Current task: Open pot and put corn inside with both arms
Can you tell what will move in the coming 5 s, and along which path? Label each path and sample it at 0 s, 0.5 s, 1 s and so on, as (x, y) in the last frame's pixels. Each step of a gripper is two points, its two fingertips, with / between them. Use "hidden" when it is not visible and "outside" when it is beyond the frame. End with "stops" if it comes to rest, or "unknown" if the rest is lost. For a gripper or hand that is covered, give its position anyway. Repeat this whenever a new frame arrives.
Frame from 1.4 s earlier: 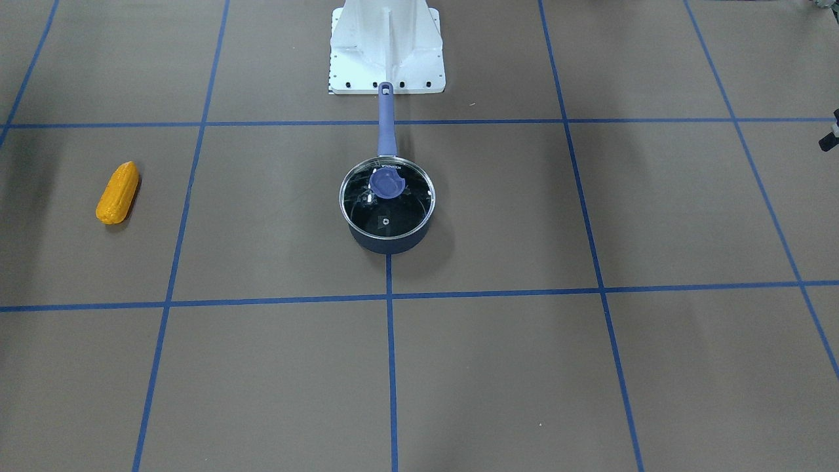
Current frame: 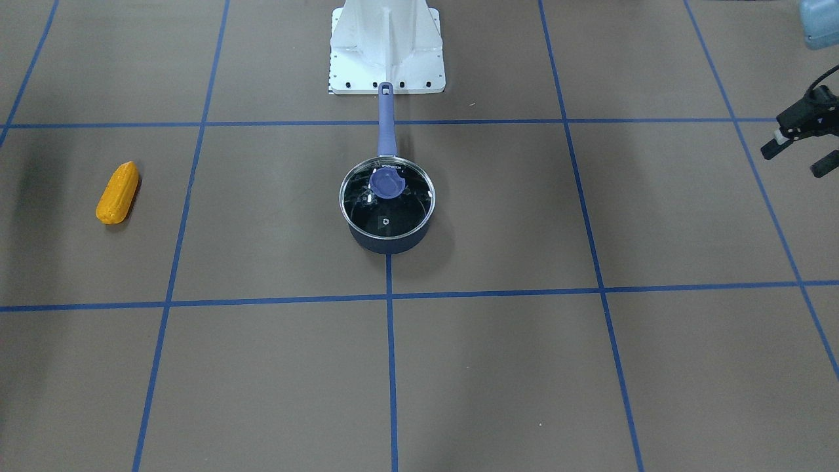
robot's left gripper: (815, 173)/(768, 156) (684, 180)/(636, 165) (576, 179)/(524, 166) (529, 179)/(475, 165) (472, 177)/(418, 166) (420, 183)/(365, 175) (412, 194)/(360, 189) (415, 200)/(364, 197) stops
robot's right gripper: outside outside (11, 245)/outside (48, 247)/outside (65, 233)/(14, 239) (88, 211)/(44, 214) (106, 207)/(62, 208) (108, 193)/(64, 192) (124, 188)/(80, 186) (138, 194)/(94, 192) (144, 201)/(103, 200)

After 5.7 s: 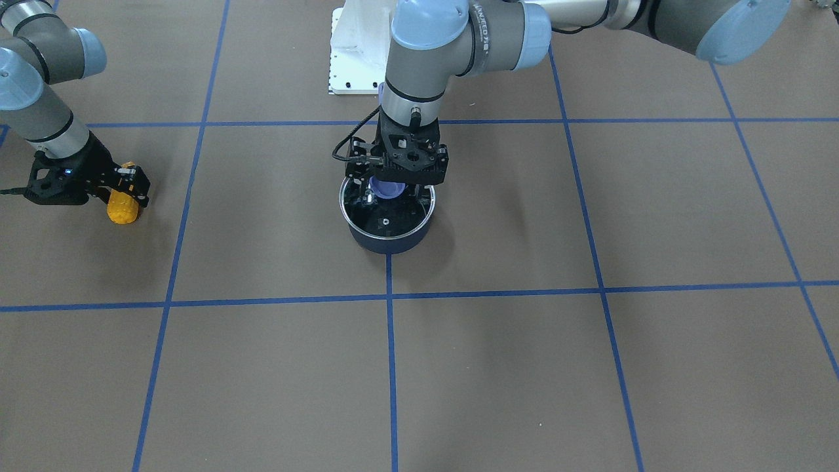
yellow corn cob: (125, 193) (121, 193) (117, 194) (116, 196) (118, 201) (124, 206) (150, 207) (230, 192) (308, 177) (339, 173) (366, 171)
glass lid with blue knob: (387, 197) (387, 197) (387, 197) (387, 197) (389, 193) (397, 188) (455, 182) (539, 196) (619, 208) (647, 203) (670, 198)
robot's left gripper: (415, 198)/(365, 194) (417, 198)/(367, 195) (413, 194)/(365, 191) (409, 193)/(365, 190) (404, 193)/(369, 191) (414, 181)/(379, 177) (484, 181)/(449, 173) (566, 201)/(532, 192) (639, 206)/(608, 195) (674, 198)/(643, 187) (691, 198)/(662, 187)
robot's right gripper: (144, 205)/(120, 204) (141, 204)/(121, 204) (131, 207)/(111, 207) (128, 209)/(109, 209) (128, 210)/(108, 210) (136, 222)/(115, 221) (174, 225)/(151, 222) (256, 213)/(233, 209) (321, 195)/(299, 192) (359, 187)/(337, 184) (381, 188)/(360, 185)

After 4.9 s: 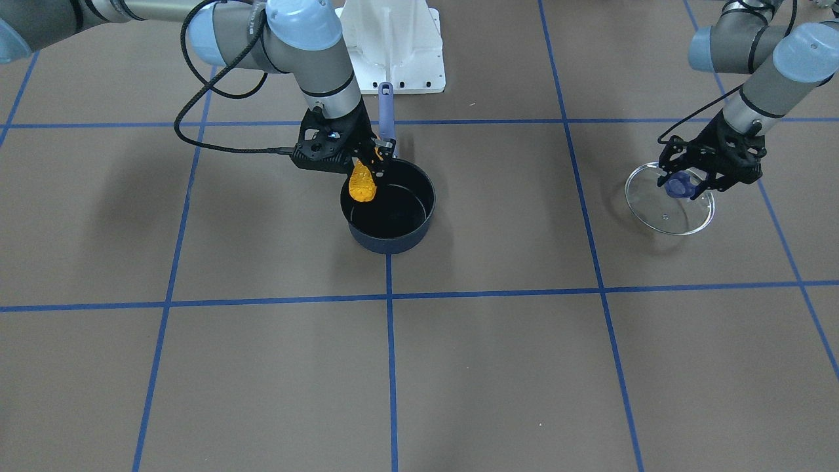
yellow corn cob: (366, 169) (369, 179) (371, 189) (375, 198) (378, 203) (382, 208) stops
robot's left gripper: (690, 198)/(661, 186) (693, 199)/(664, 187) (695, 198)/(666, 186) (695, 197)/(666, 186) (695, 197)/(666, 186) (695, 198)/(666, 186) (694, 198)/(666, 186) (694, 200)/(665, 189) (696, 201)/(663, 188) (704, 212)/(669, 199) (758, 244)/(718, 228)
robot's right gripper: (379, 188)/(357, 185) (383, 191)/(362, 188) (383, 204)/(361, 201) (383, 217)/(361, 214) (386, 222)/(365, 219) (391, 215)/(370, 212) (400, 212)/(362, 207) (405, 212)/(359, 206) (402, 217)/(356, 211) (360, 249)/(310, 244) (247, 287)/(192, 284)

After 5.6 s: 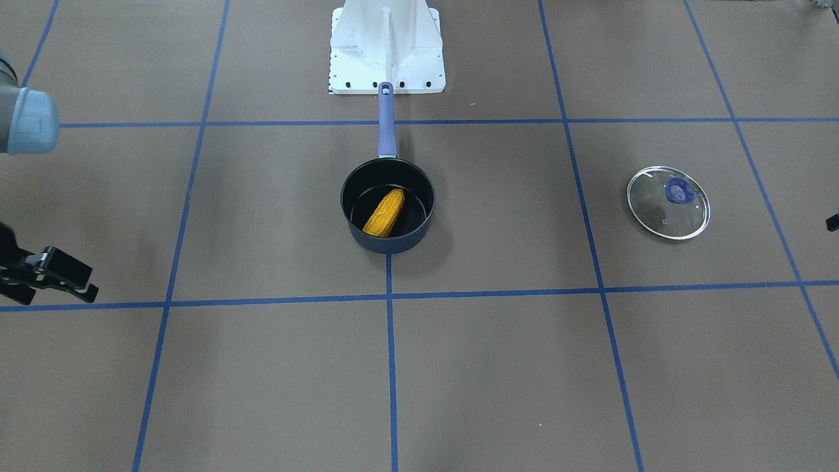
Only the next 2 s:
robot's left gripper: outside/(830, 227) outside outside outside outside
robot's right gripper: (89, 300)/(30, 301) outside outside outside outside

